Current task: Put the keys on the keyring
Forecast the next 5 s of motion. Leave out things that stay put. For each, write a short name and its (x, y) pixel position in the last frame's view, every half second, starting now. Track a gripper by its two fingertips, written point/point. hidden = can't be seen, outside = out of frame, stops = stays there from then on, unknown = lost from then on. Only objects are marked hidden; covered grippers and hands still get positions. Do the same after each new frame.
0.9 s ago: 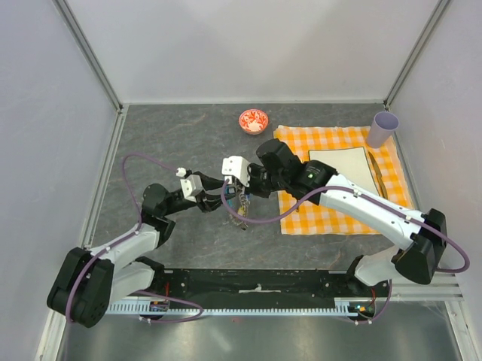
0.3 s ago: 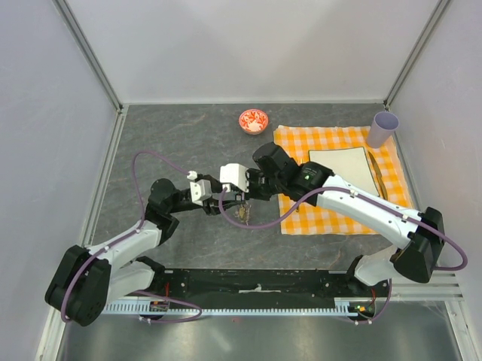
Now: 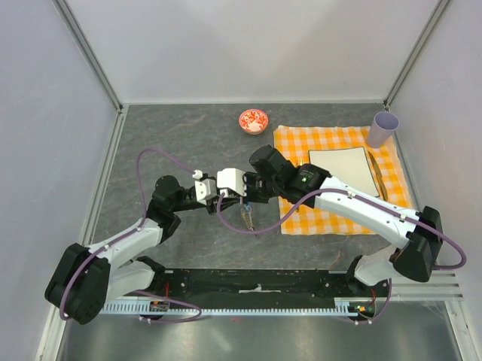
large metal keyring with blue handle and keys: (247, 210) (246, 208) (245, 205) (244, 201) (243, 197) (234, 196) (222, 192) (211, 196) (209, 200) (208, 205) (208, 205)
robot's left gripper: (242, 192)/(244, 199) (243, 194)/(243, 194) (242, 191)/(242, 191) (243, 189)/(243, 189) (243, 191)/(243, 191) (237, 185)/(237, 185) (212, 179)/(212, 179) (191, 198)/(191, 198) (184, 207)/(199, 203) (152, 174)/(174, 164) (96, 178)/(125, 172)
robot's right gripper: (243, 192)/(243, 192) (244, 192)/(244, 192) (252, 192)/(254, 187) (250, 197)/(253, 188) (242, 202)/(245, 189) (240, 209)/(242, 196) (253, 194)/(267, 176) (270, 188)/(292, 174) (283, 189)/(307, 179) (323, 169)/(352, 171) (364, 160)/(396, 169)

